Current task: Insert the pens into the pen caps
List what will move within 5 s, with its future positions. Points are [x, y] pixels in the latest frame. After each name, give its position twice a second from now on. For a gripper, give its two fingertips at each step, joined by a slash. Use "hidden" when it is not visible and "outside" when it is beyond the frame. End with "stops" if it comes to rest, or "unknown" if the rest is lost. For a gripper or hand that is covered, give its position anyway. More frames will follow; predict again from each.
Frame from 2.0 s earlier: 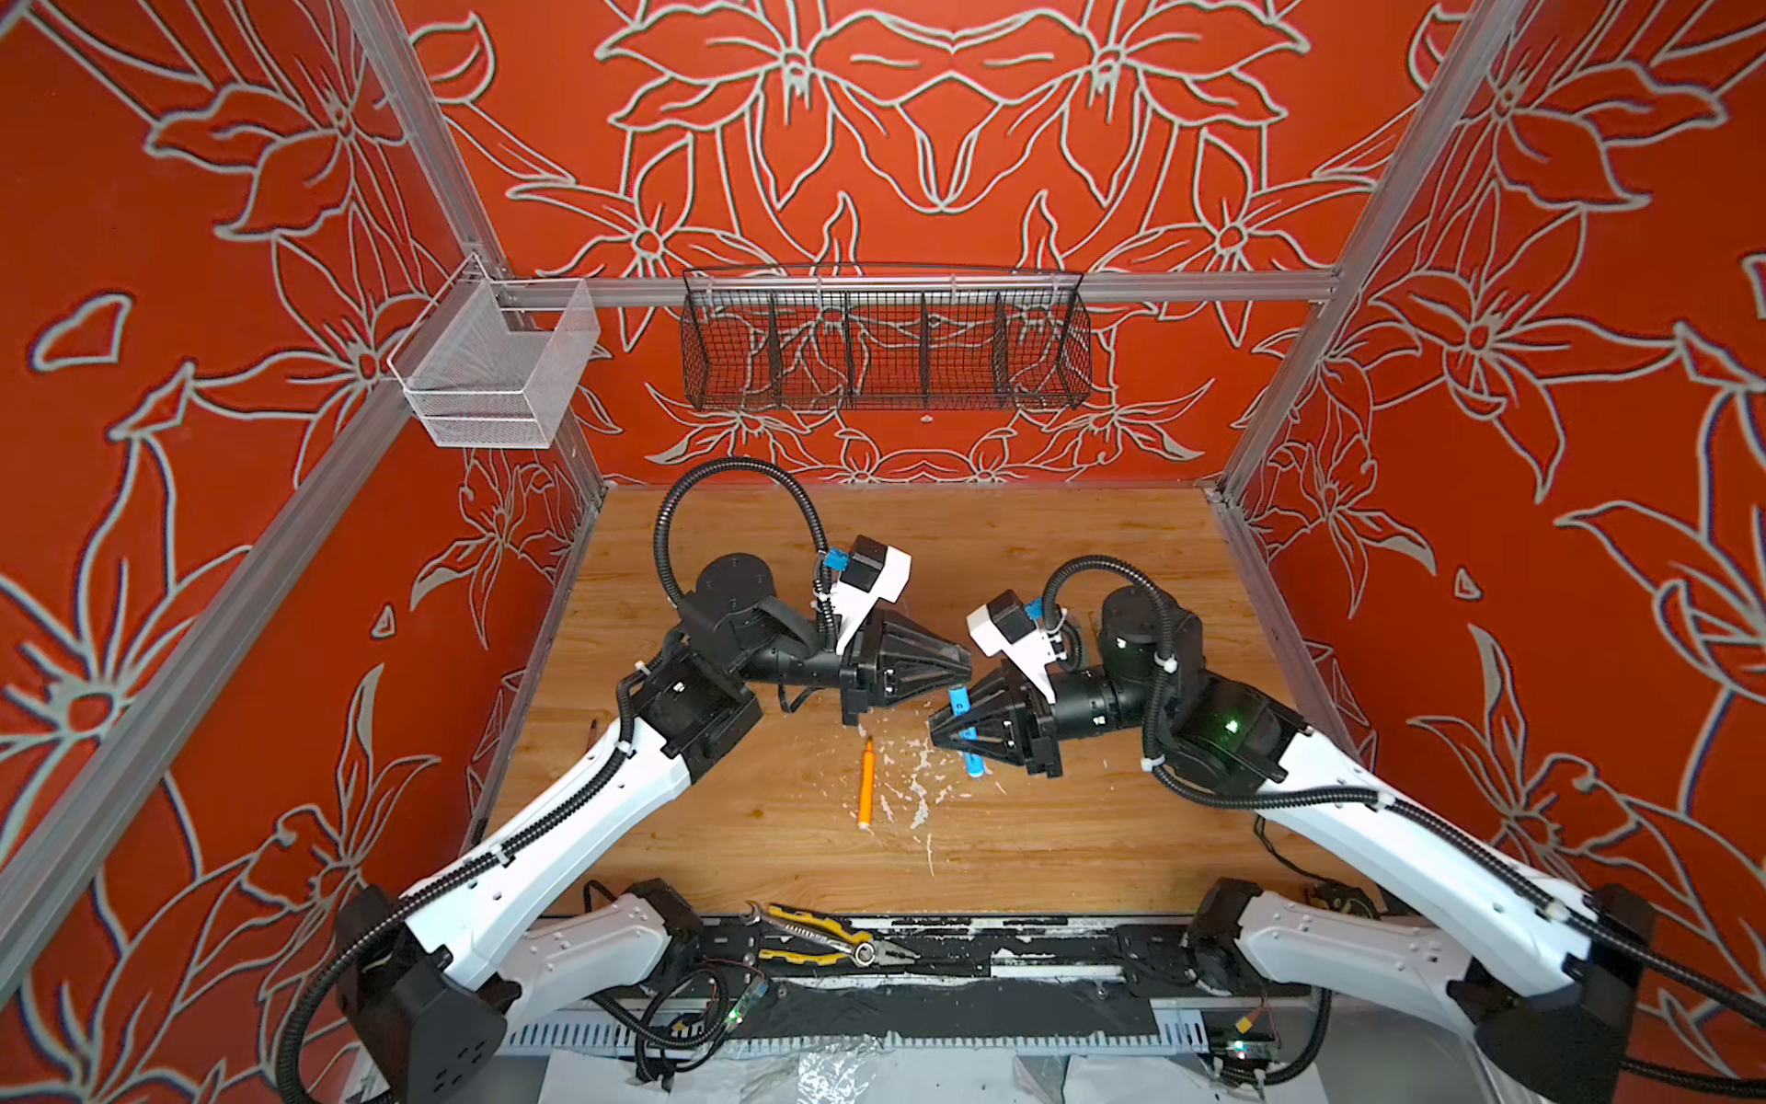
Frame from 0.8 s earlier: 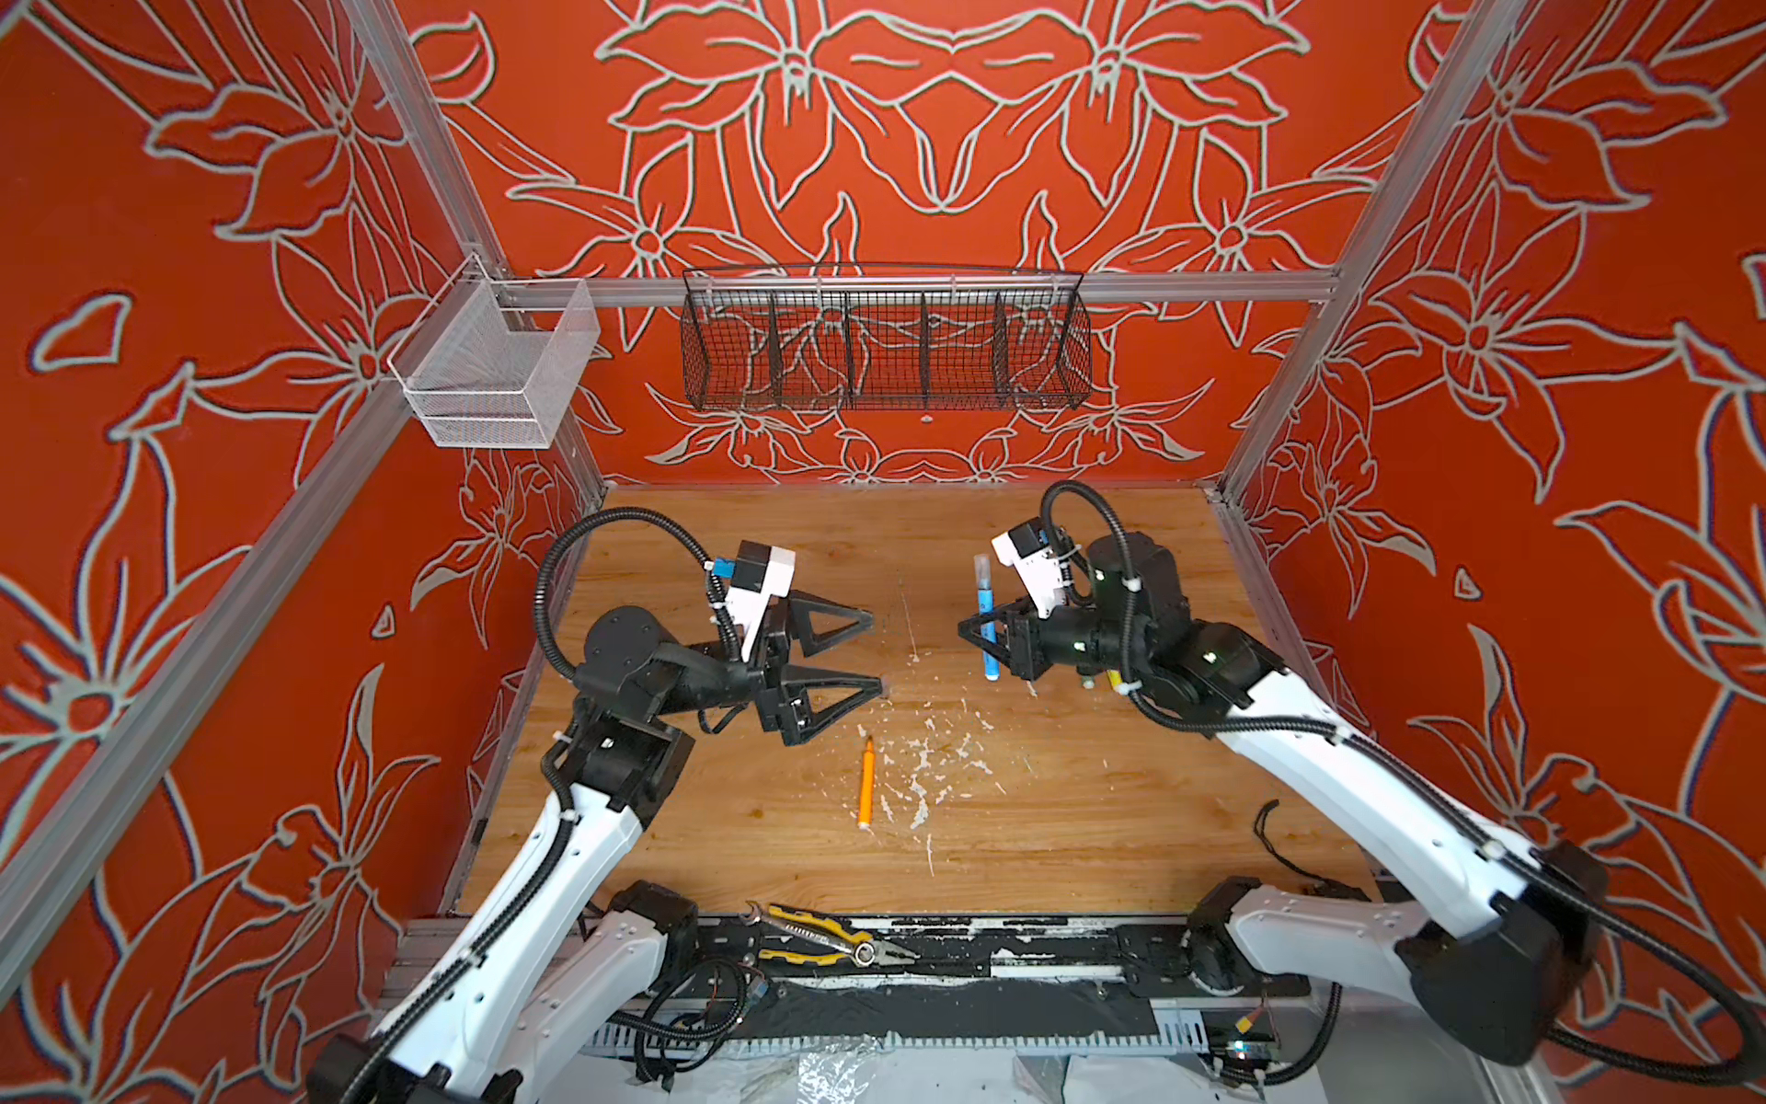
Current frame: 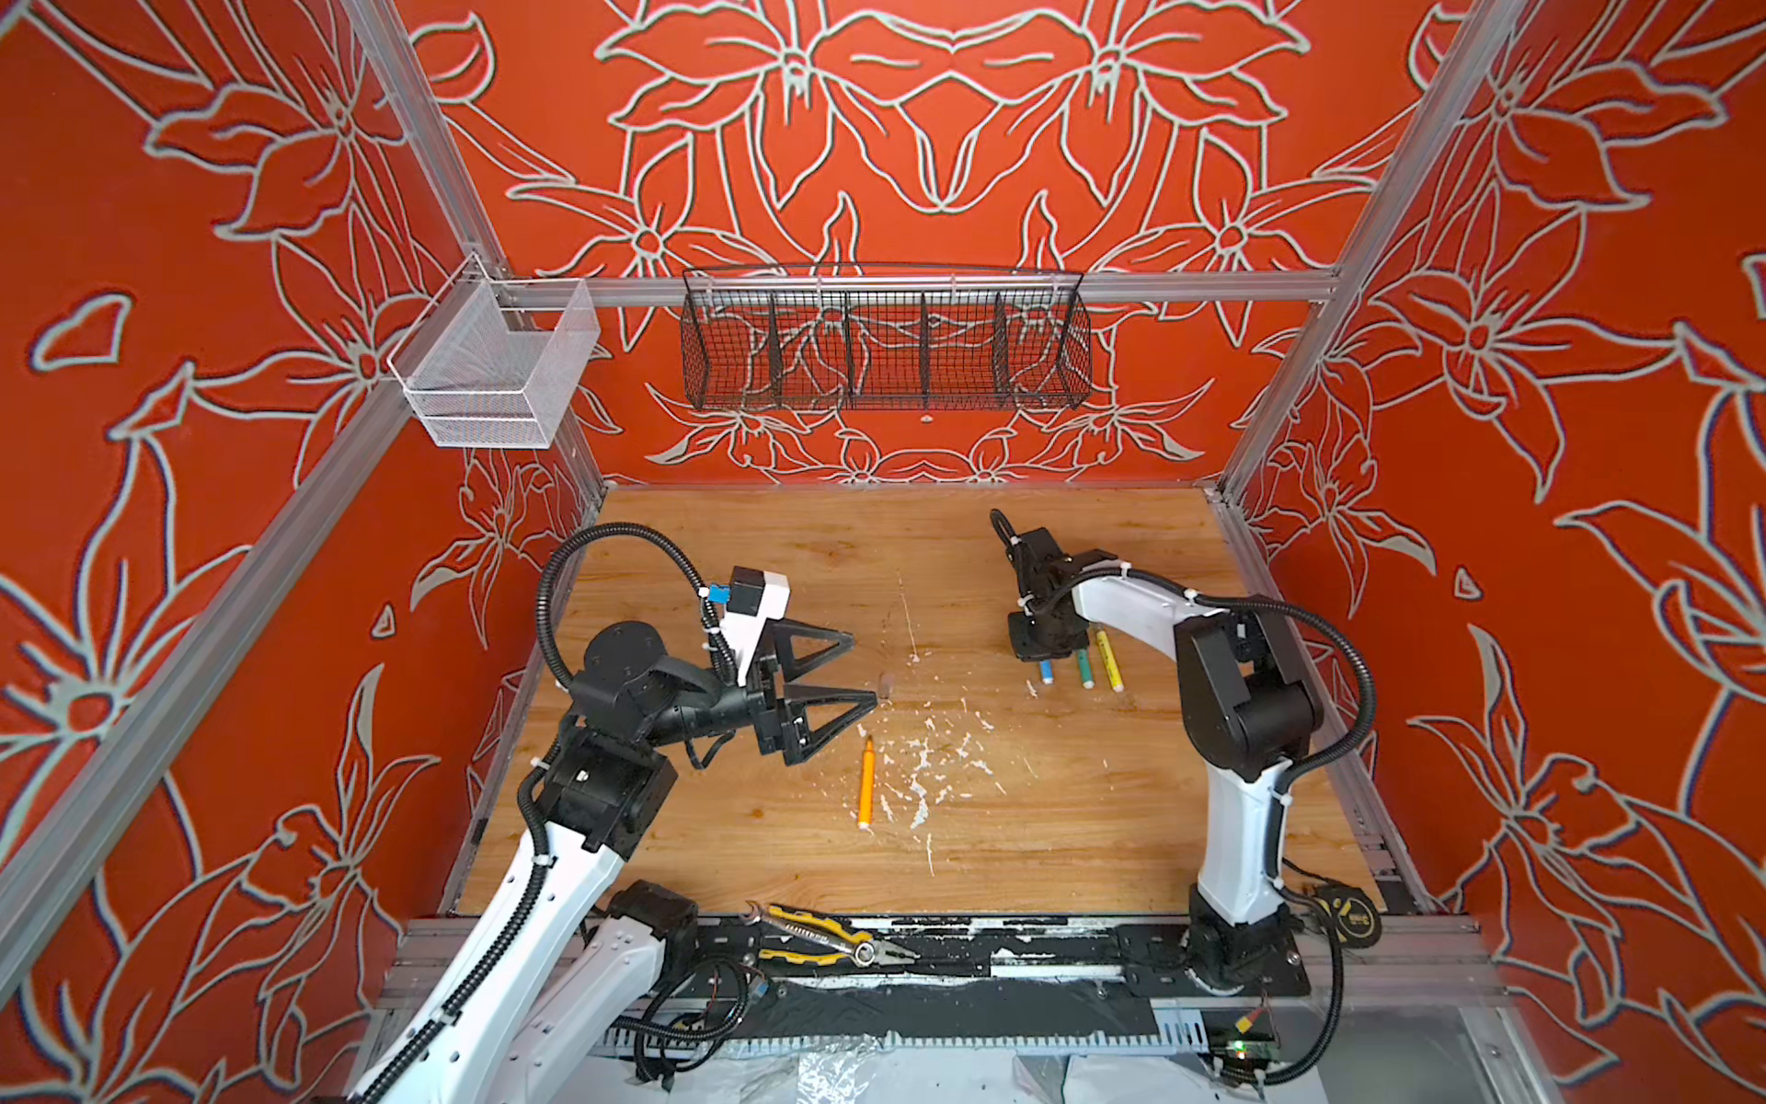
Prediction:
orange pen: [866, 784] [866, 784] [866, 784] [866, 784] [866, 784] [866, 784] hidden hidden hidden [968, 740] [978, 751]
left gripper: [853, 638]/[878, 698] [853, 638]/[878, 698] [851, 641]/[875, 694] [846, 656]/[863, 670] [795, 671]/[811, 673] [746, 671]/[762, 666] [740, 671]/[756, 665] [754, 666]/[768, 660] [783, 655]/[797, 656] [835, 637]/[845, 653] [880, 657]/[869, 668]
right gripper: [1032, 657]/[1051, 654] [1040, 654]/[1061, 651] [1034, 649]/[1055, 651] [975, 635]/[990, 663] [861, 751]/[880, 789] [849, 802]/[873, 802] [871, 823]/[886, 820] [923, 825]/[936, 822] [941, 814]/[954, 810] [969, 784]/[980, 777] [988, 784]/[999, 776]

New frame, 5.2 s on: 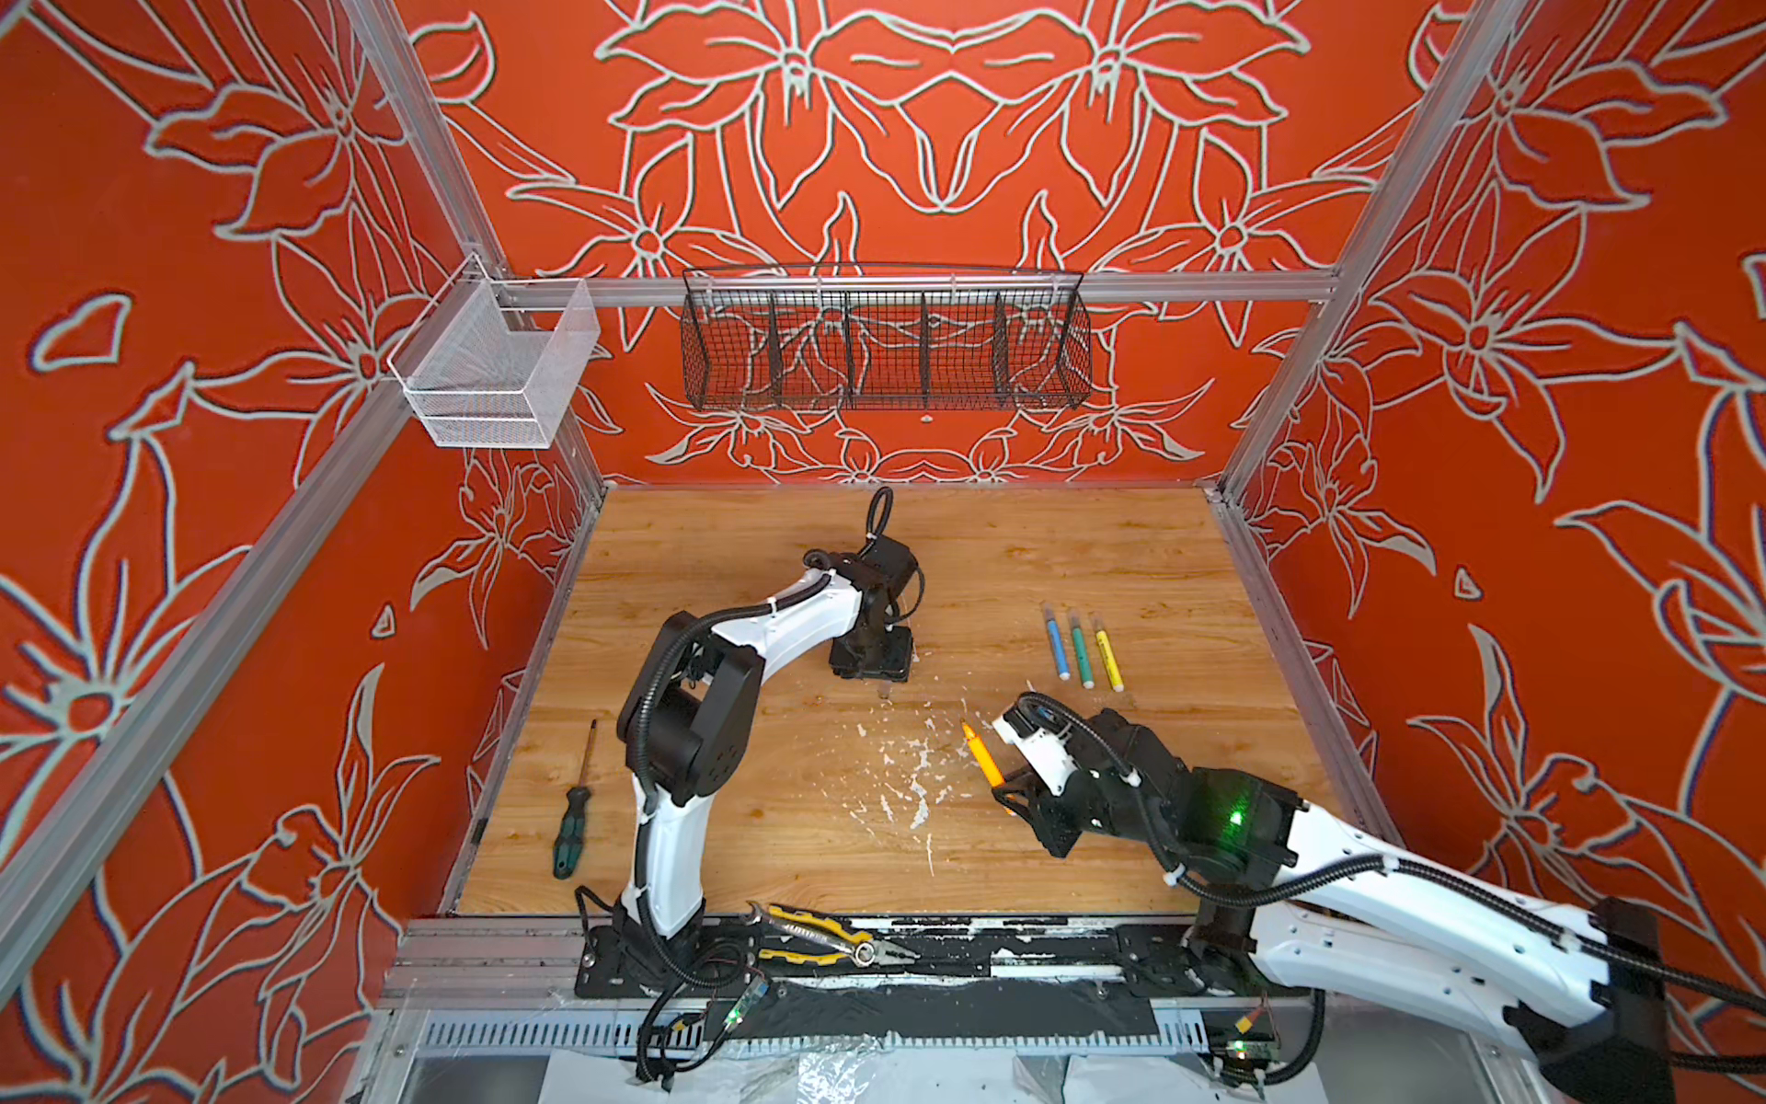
orange pen: [985, 759] [988, 767] [987, 768] [977, 763] [948, 747] [905, 731] [897, 731] stops
clear cap for orange pen: [883, 690] [883, 690] [883, 690] [881, 664] [878, 634] [878, 660] [880, 662] [883, 665] [883, 662] stops
left gripper: [897, 676]/[872, 679] [900, 679]/[872, 676] [895, 683]/[877, 683] [887, 654]/[880, 658] [880, 617]/[881, 627] [880, 640]/[883, 649] [883, 643]/[885, 651] [888, 646]/[888, 654] [886, 643]/[888, 651] stops
right gripper: [993, 792]/[1004, 784] [996, 800]/[1007, 792] [995, 802]/[1006, 793] [985, 798]/[994, 789] [952, 782]/[961, 773] [905, 765]/[913, 753] [895, 762]/[903, 753] stops

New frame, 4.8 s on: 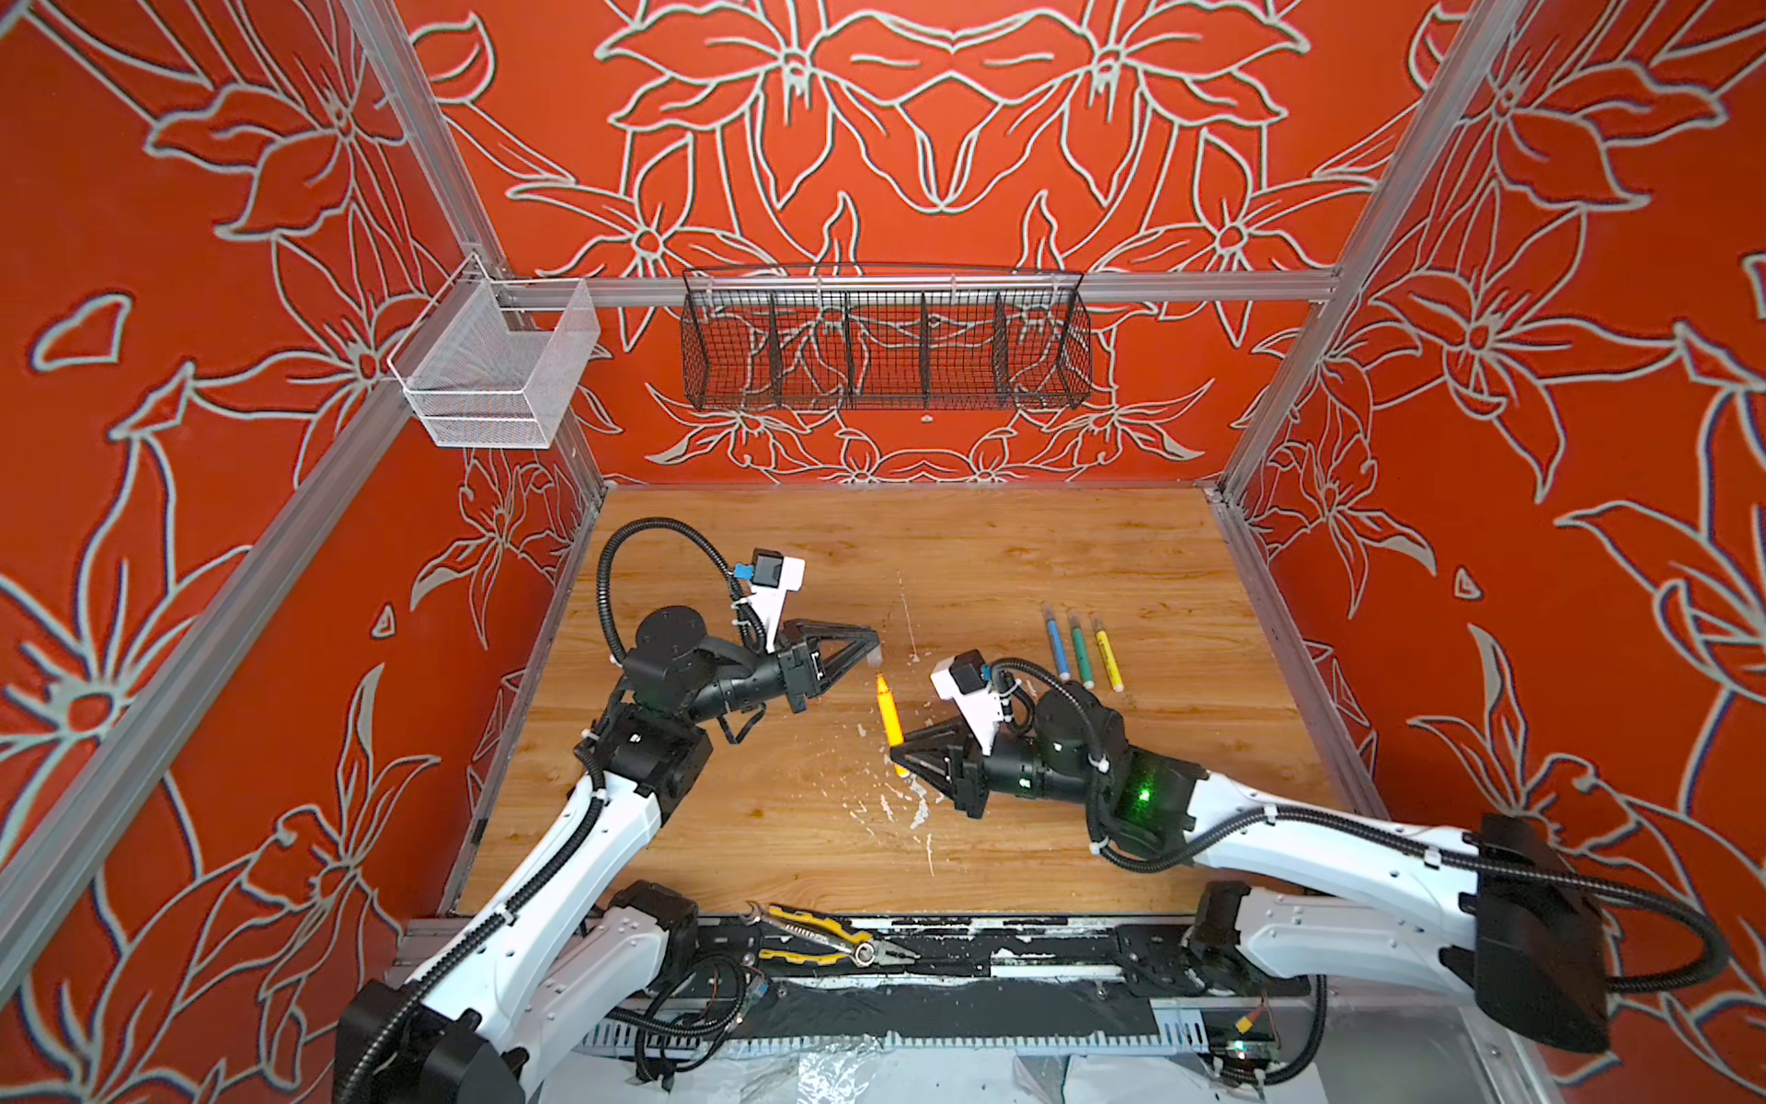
orange pen: [891, 720] [888, 723] [888, 720] [891, 718] [891, 718] [900, 715] [906, 715] [913, 715] [923, 729] [929, 729] [937, 684]
clear cap for orange pen: [872, 651] [878, 654] [872, 651] [872, 649] [877, 653] [881, 655] [891, 661] [903, 667] [924, 685] [918, 690] [934, 641]
left gripper: [878, 632]/[878, 643] [880, 635]/[883, 646] [875, 632]/[878, 640] [875, 630]/[878, 638] [879, 632]/[882, 642] [881, 635]/[884, 646] [894, 642]/[896, 653] [906, 648]/[909, 659] [929, 665]/[930, 676] [921, 670]/[921, 681] [901, 664]/[921, 715]
right gripper: [888, 756]/[897, 745] [886, 756]/[894, 745] [886, 753]/[894, 745] [888, 751]/[896, 743] [891, 751]/[899, 742] [900, 748]/[905, 739] [903, 745]/[911, 737] [907, 745]/[916, 734] [915, 760]/[923, 749] [928, 759]/[934, 751] [930, 719]/[935, 710]

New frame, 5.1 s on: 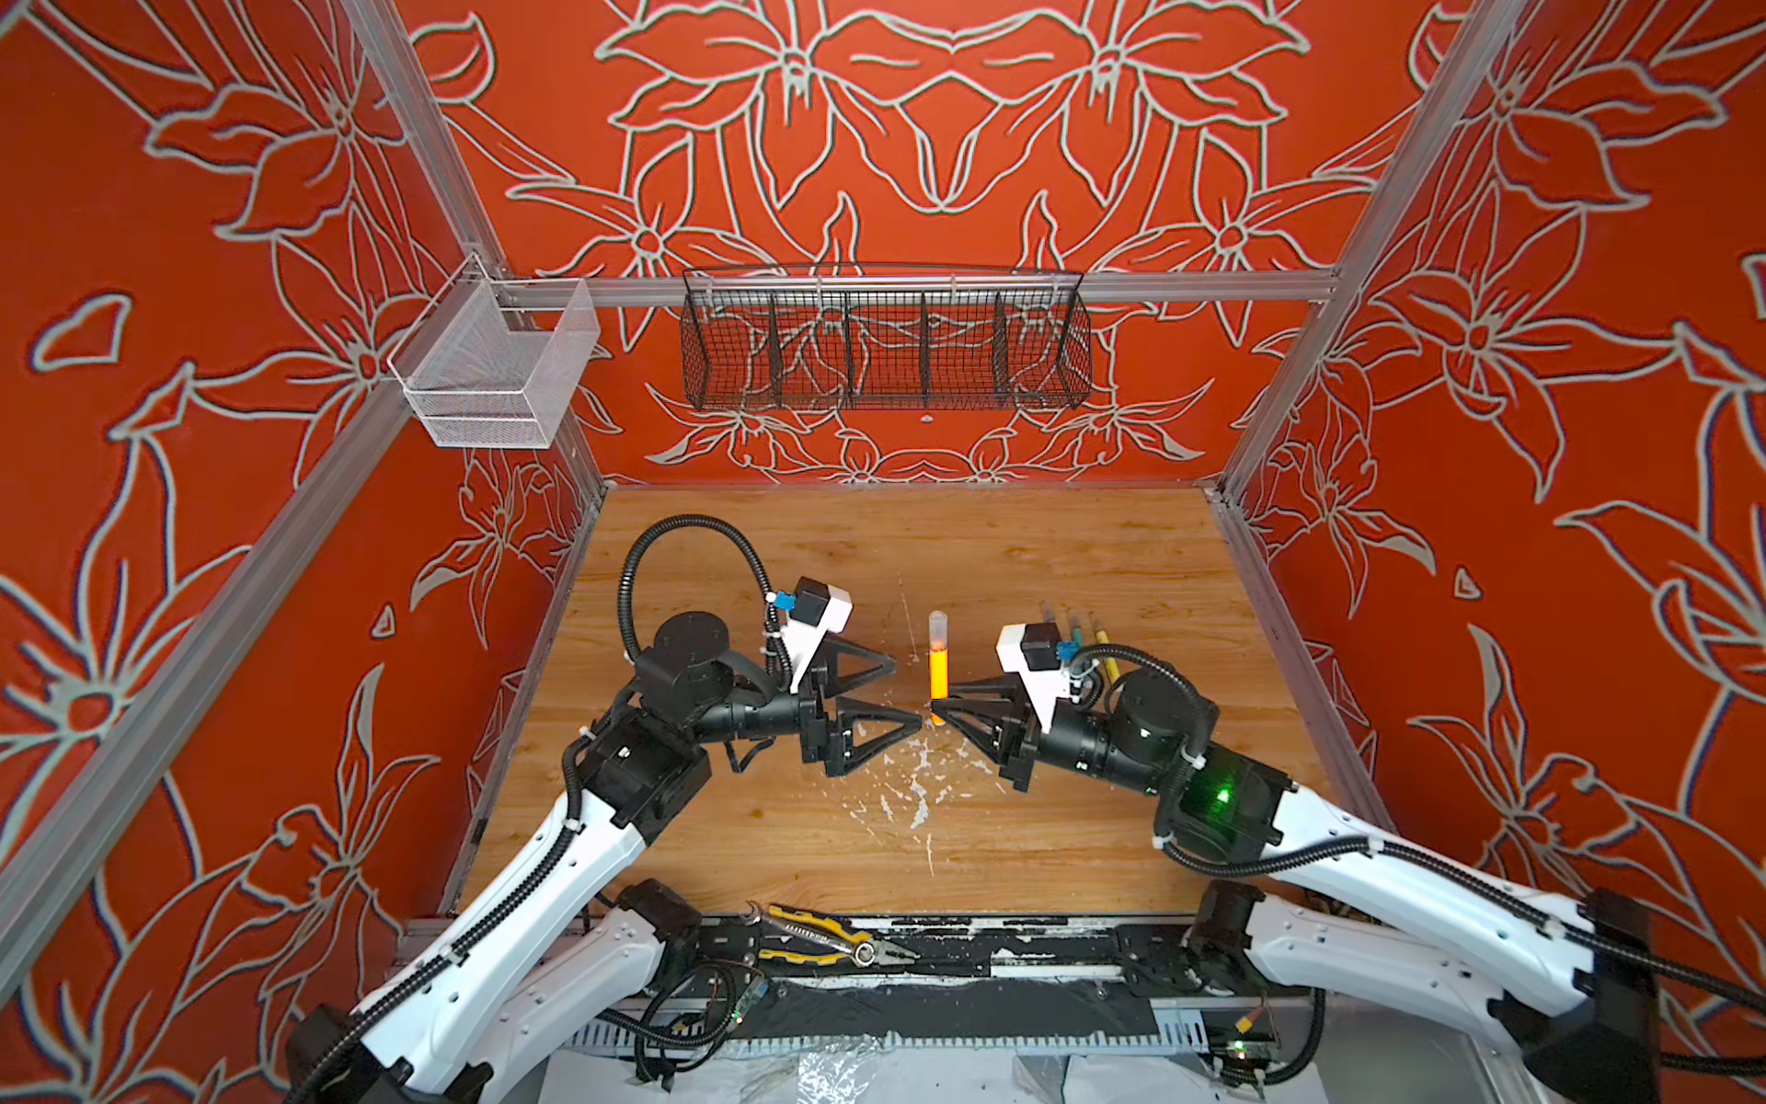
orange pen: [938, 673] [907, 689] [900, 682] [900, 689] [900, 697] [900, 703] [900, 707] [905, 719] [921, 742] [937, 758] [942, 769]
clear cap for orange pen: [938, 629] [898, 640] [891, 638] [890, 644] [889, 650] [888, 655] [887, 658] [894, 669] [911, 693] [918, 714] [917, 725]
left gripper: [897, 662]/[922, 723] [908, 650]/[926, 684] [908, 654]/[919, 671] [893, 634]/[909, 660] [878, 614]/[900, 649] [874, 609]/[893, 645] [885, 629]/[892, 649] [900, 650]/[900, 662] [918, 674]/[918, 688] [923, 695]/[923, 709] [917, 706]/[917, 720]
right gripper: [930, 709]/[935, 701] [900, 725]/[905, 711] [888, 723]/[902, 693] [880, 721]/[890, 698] [871, 719]/[877, 703] [866, 719]/[869, 708] [866, 721]/[869, 710] [872, 735]/[875, 723] [888, 760]/[891, 747] [903, 774]/[906, 763] [907, 783]/[910, 772]

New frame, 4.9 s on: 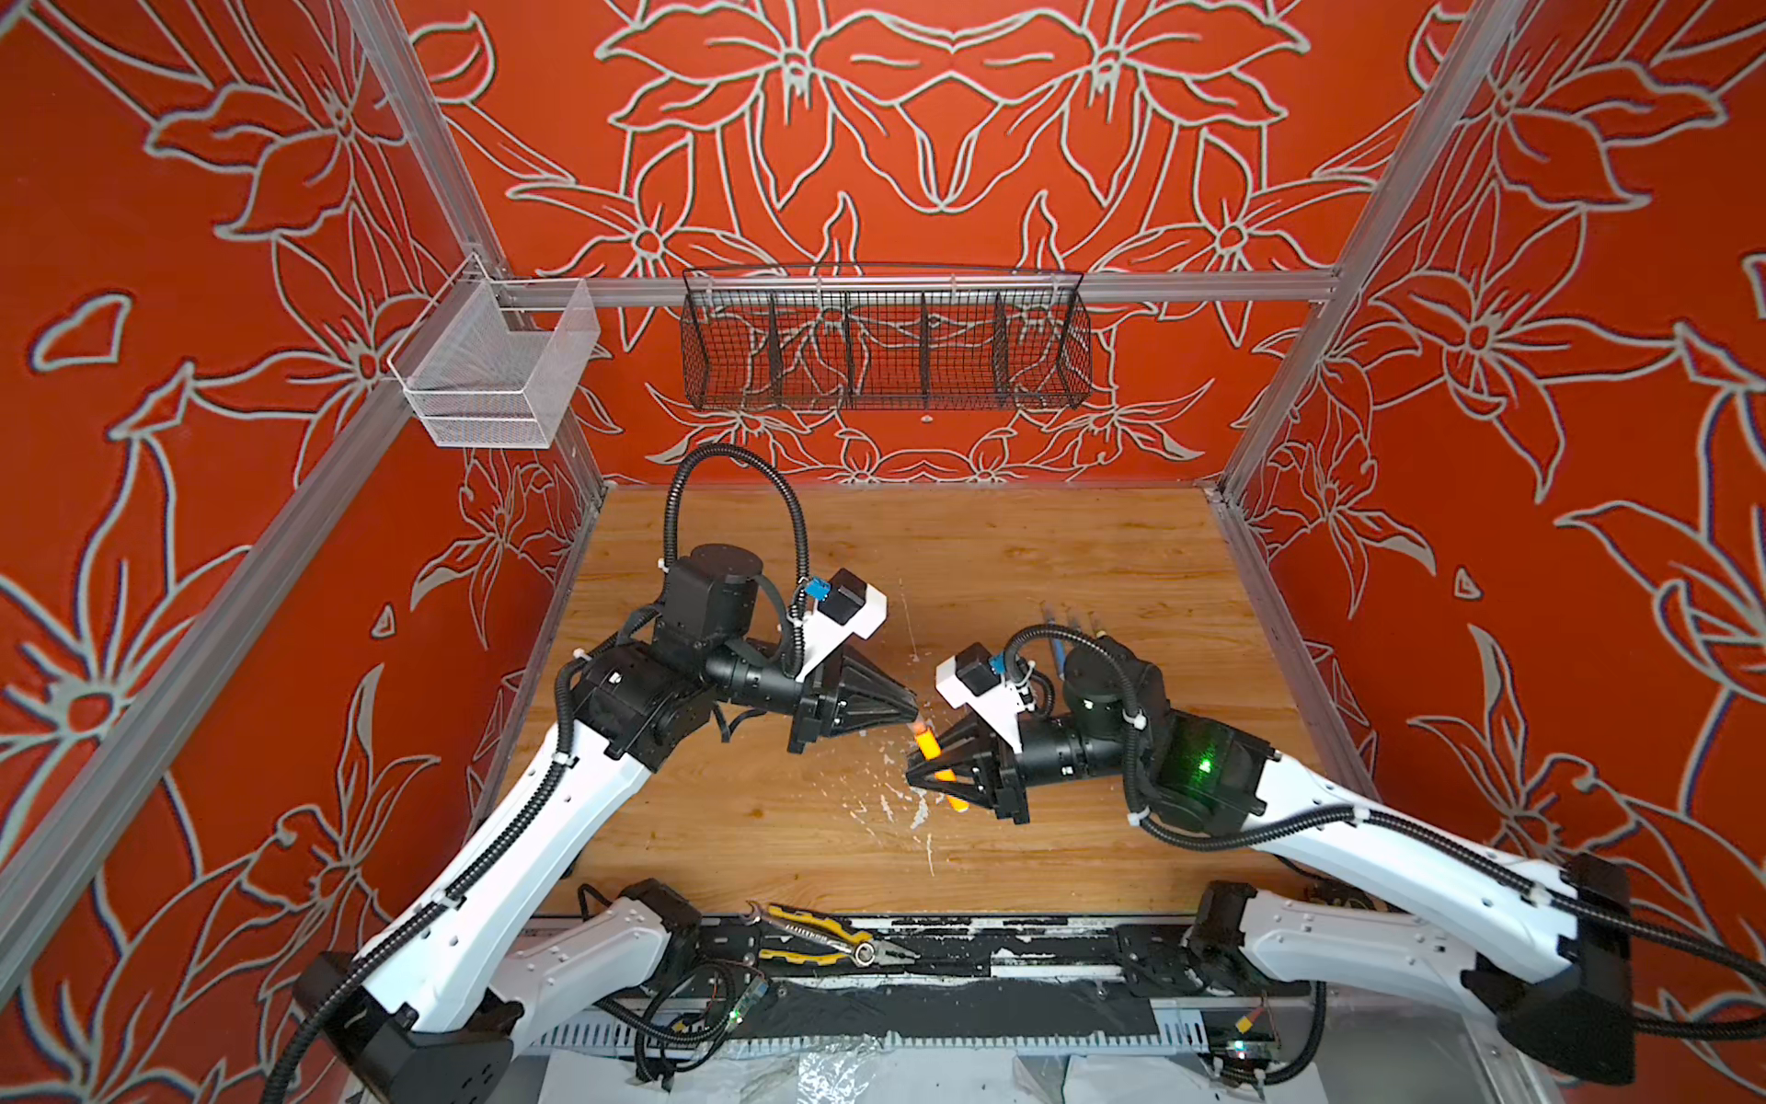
orange pen: [941, 767] [946, 776] [941, 758] [934, 720] [923, 725] [919, 733] [919, 740] [924, 741] [936, 692] [982, 668] [1018, 660]
clear cap for orange pen: [916, 723] [922, 731] [919, 710] [919, 666] [903, 670] [897, 680] [897, 688] [900, 693] [913, 638] [968, 627] hidden
left gripper: [916, 704]/[916, 718] [919, 715]/[919, 729] [902, 698]/[910, 732] [865, 661]/[890, 738] [864, 621]/[895, 687] [844, 588]/[890, 652] [857, 592]/[897, 661] [859, 612]/[897, 680] [833, 624]/[883, 686] [808, 618]/[869, 668] [803, 621]/[866, 668]
right gripper: [905, 781]/[908, 770] [913, 792]/[916, 781] [907, 774]/[910, 763] [901, 736]/[904, 725] [890, 742]/[893, 731] [886, 754]/[888, 740] [886, 759]/[889, 745] [891, 759]/[893, 746] [903, 704]/[903, 692] [971, 684]/[988, 679] [1007, 673]/[1027, 671]

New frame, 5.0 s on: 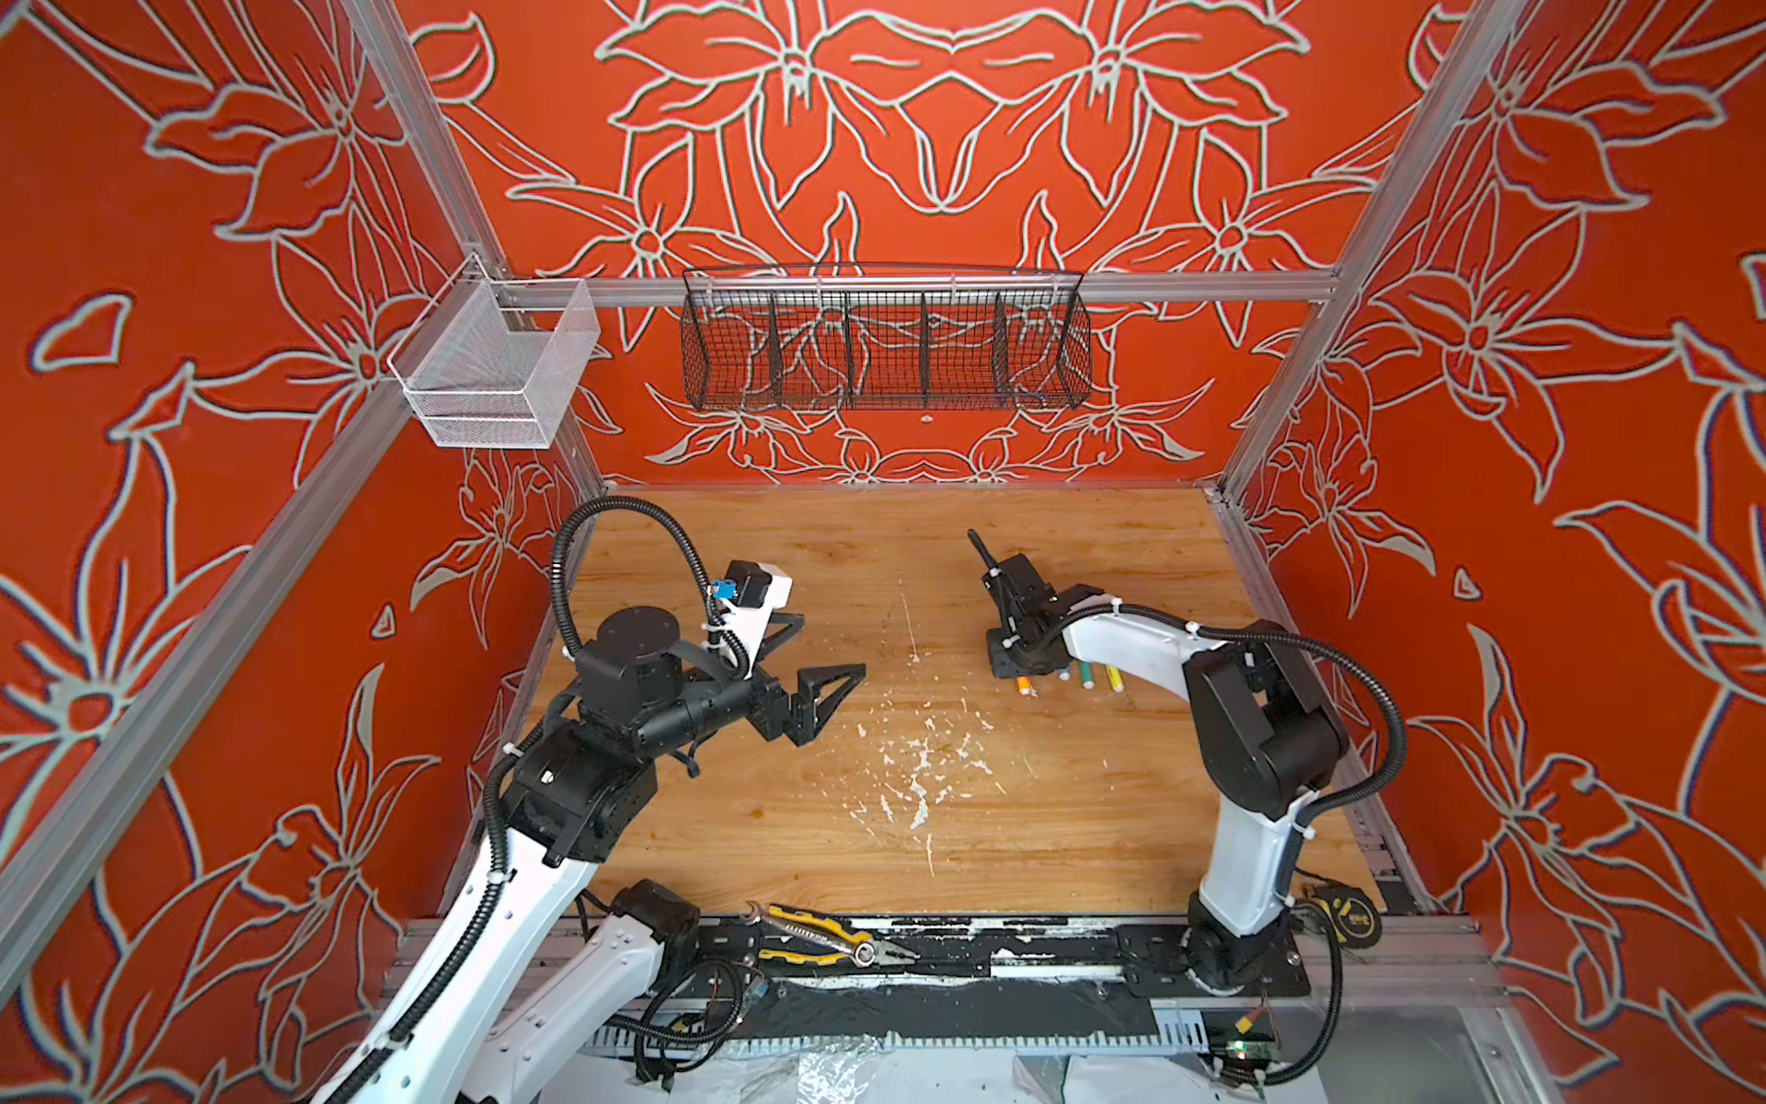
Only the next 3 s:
left gripper: [803, 621]/[866, 668] [808, 618]/[869, 668] [833, 618]/[855, 624] [771, 627]/[791, 631] [750, 634]/[771, 639] [726, 655]/[750, 651] [722, 657]/[747, 650]
right gripper: [1007, 673]/[1027, 671] [1018, 673]/[1038, 671] [1018, 646]/[1049, 649] [1092, 667]/[1111, 662] [1102, 671]/[1119, 663] stops

